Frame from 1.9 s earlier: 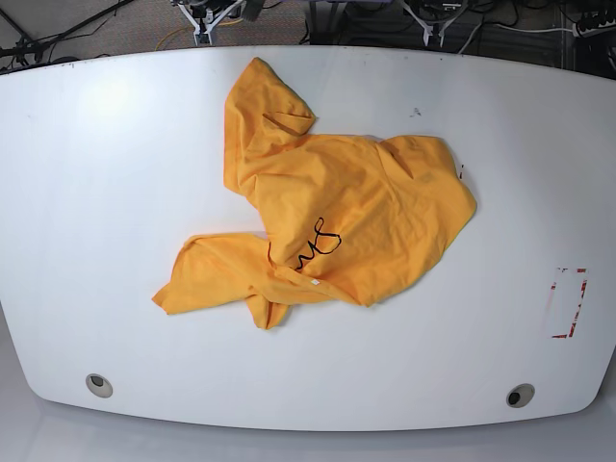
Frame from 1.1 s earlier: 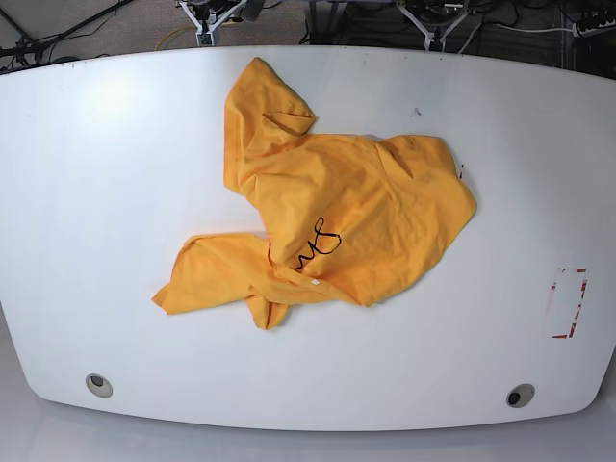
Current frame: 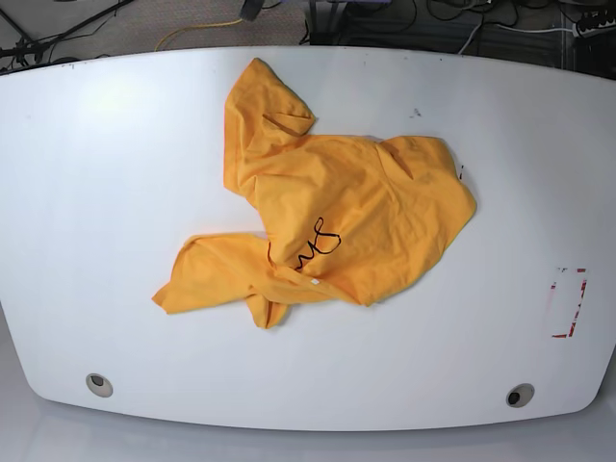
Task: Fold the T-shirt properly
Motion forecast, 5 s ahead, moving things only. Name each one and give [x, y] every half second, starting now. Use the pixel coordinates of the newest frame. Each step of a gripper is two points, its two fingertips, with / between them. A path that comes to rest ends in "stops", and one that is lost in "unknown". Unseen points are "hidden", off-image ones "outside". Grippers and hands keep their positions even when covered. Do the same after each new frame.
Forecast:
robot's left gripper: outside [503, 13]/[483, 8] [514, 37]/[492, 34] [532, 70]/[494, 69] [536, 92]/[498, 92] [539, 109]/[500, 110] [543, 112]/[506, 114] [543, 121]/[506, 122] [543, 120]/[505, 122] [539, 120]/[502, 122] [470, 129]/[432, 126]
robot's right gripper: outside outside [195, 45]/[180, 46] [201, 139]/[185, 142] [247, 231]/[232, 239] [310, 280]/[285, 298] [365, 297]/[343, 316] [352, 297]/[331, 316] [348, 285]/[328, 306] [334, 303]/[332, 305] [323, 325]/[322, 326]

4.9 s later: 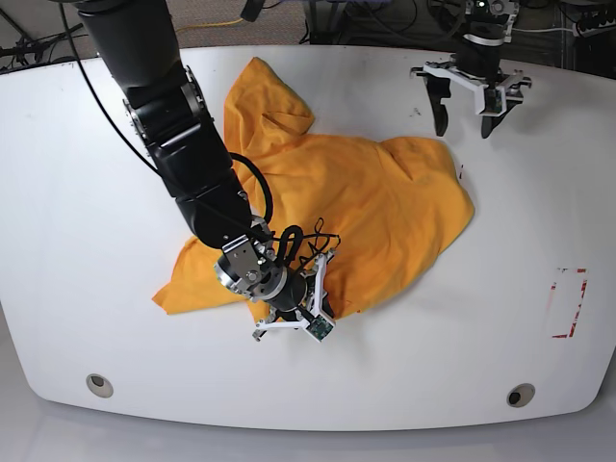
orange T-shirt: [321, 214] [307, 232] [281, 251] [270, 262] [262, 271] [266, 289] [308, 327] [348, 367] [360, 362] [342, 276] [331, 238]
robot's left gripper: [489, 131]/[450, 130] [423, 135]/[385, 128] [355, 134]/[320, 118] [334, 157]/[302, 139] [287, 171]/[284, 169] [354, 201]/[353, 201] [465, 270]/[463, 269] [586, 360]/[584, 360] [579, 349]/[577, 348] [561, 236]/[560, 235] [538, 172]/[537, 171]
robot's right gripper: [329, 317]/[328, 318] [311, 366]/[310, 367] [268, 434]/[267, 434] [245, 451]/[244, 452] outside outside outside outside outside [162, 293]/[161, 294] [177, 191]/[162, 197]

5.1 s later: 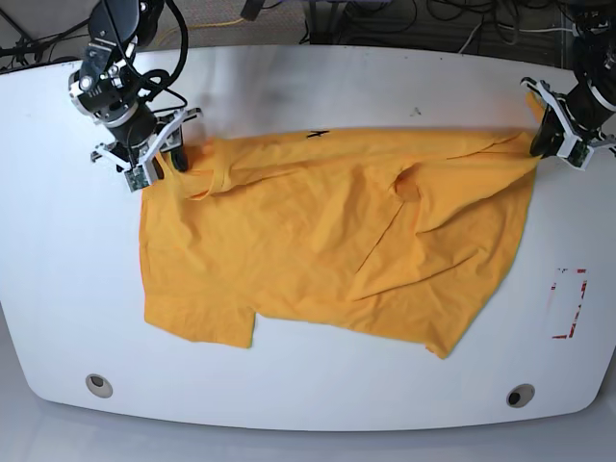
orange T-shirt: [330, 231] [338, 209] [338, 211] [338, 211] [338, 211] [338, 211] [339, 211] [339, 209] [336, 204] stops
robot's left gripper: [537, 162]/[536, 161] [523, 115]/[522, 114] [536, 137]/[534, 136] [536, 133]/[534, 132] [535, 131]/[534, 130] [535, 131]/[534, 130] [537, 133]/[536, 132] [538, 134]/[534, 132] [554, 149]/[522, 127] [595, 143]/[563, 132] [604, 107]/[577, 106]
robot's right gripper: [181, 173]/[161, 179] [176, 115]/[152, 124] [212, 156]/[189, 167] [233, 148]/[211, 158] [232, 144]/[209, 154] [244, 140]/[223, 149] [248, 140]/[228, 149] [261, 136]/[261, 136] [217, 145]/[216, 145] stops

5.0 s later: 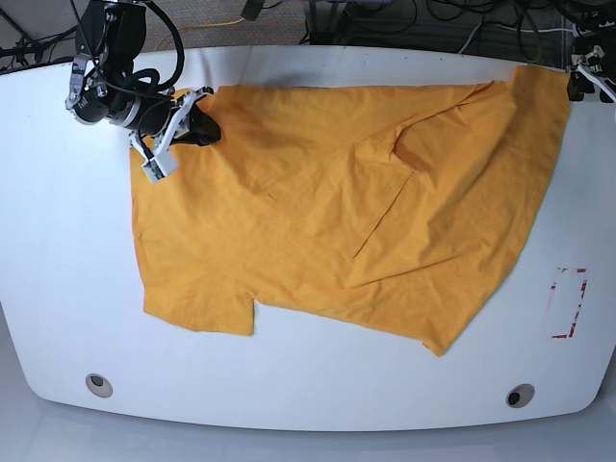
orange T-shirt: [338, 201] [338, 201] [337, 201] [341, 213] [346, 238] [340, 285] [341, 350] [366, 401] [347, 387] [332, 366] [332, 355]
robot's left gripper: [604, 107]/[577, 106] [568, 110]/[541, 105] [543, 110]/[542, 110] [562, 145]/[561, 144] [578, 240]/[576, 240] [602, 320]/[600, 319] outside outside outside outside outside
robot's right gripper: [216, 143]/[215, 144] [217, 143]/[216, 144] [216, 143]/[215, 144] [205, 175]/[204, 176] [179, 245]/[178, 246] [148, 330]/[147, 331] outside outside outside [124, 458]/[123, 459] outside

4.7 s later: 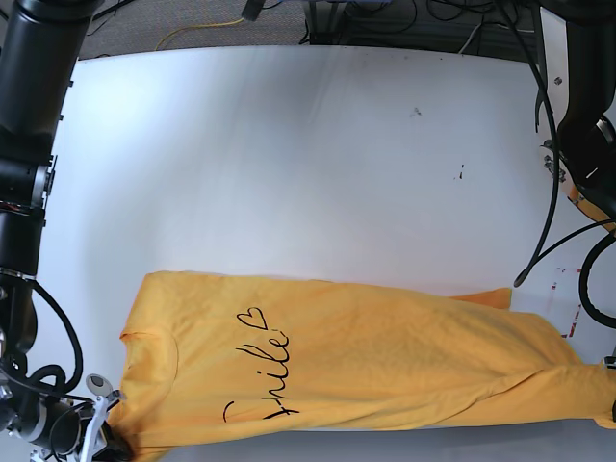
orange T-shirt: [332, 358] [332, 353] [332, 348] [348, 305] [349, 250] [349, 220] [351, 201] [352, 187] [352, 187] [354, 180] [349, 179]
robot's left gripper: outside outside outside [568, 318]/[566, 318] [569, 207]/[567, 207] [569, 149]/[567, 149] [578, 139]/[577, 138] [569, 132]/[568, 131] [569, 135]/[568, 134] [578, 128]/[577, 128] [570, 151]/[566, 150]
robot's right gripper: [127, 459]/[126, 460] outside outside [119, 342]/[118, 342] [137, 233]/[136, 234] [155, 146]/[154, 147] [180, 120]/[157, 133] [201, 130]/[174, 143] [220, 123]/[207, 129] [202, 102]/[202, 102] [199, 96]/[199, 97]

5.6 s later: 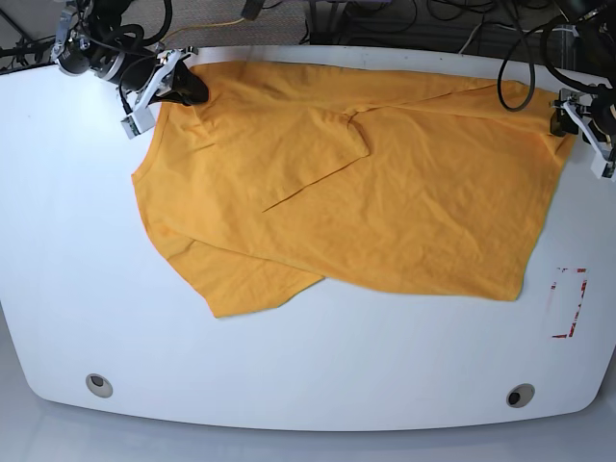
orange T-shirt: [349, 179] [350, 179] [351, 178] [352, 177] [353, 176] [354, 176] [354, 177] [348, 184] [340, 189] [328, 188] [319, 187]
robot's left gripper: [585, 143]/[558, 136] [605, 146]/[581, 144] [585, 137]/[562, 133] [599, 120]/[575, 117] [593, 103]/[569, 100] [572, 96]/[570, 96] [596, 126]/[594, 125] [592, 186]/[590, 185] [580, 204]/[577, 204] [542, 215]/[540, 215] [564, 217]/[542, 214]
robot's right gripper: [202, 103]/[201, 103] [200, 108]/[199, 108] [200, 108]/[199, 108] [200, 108]/[199, 109] [200, 112]/[199, 112] [200, 112]/[199, 112] [200, 112]/[200, 112] [198, 115]/[197, 115] [165, 122]/[164, 122] [164, 124]/[163, 124] [132, 135]/[111, 136]

